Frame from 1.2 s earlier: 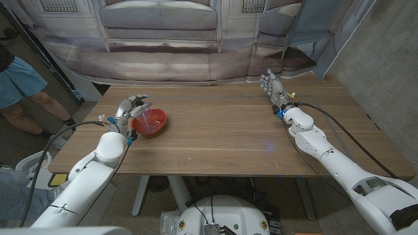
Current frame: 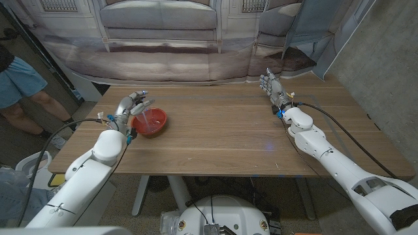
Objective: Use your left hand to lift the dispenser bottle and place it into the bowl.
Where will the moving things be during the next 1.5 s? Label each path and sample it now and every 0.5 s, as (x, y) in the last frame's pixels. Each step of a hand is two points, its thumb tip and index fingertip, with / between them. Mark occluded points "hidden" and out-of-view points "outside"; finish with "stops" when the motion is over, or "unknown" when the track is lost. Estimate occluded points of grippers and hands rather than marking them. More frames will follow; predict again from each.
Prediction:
left robot hand: (154, 100)/(147, 92) (155, 97)/(148, 88) (154, 91)/(146, 82) (150, 85)/(143, 76)

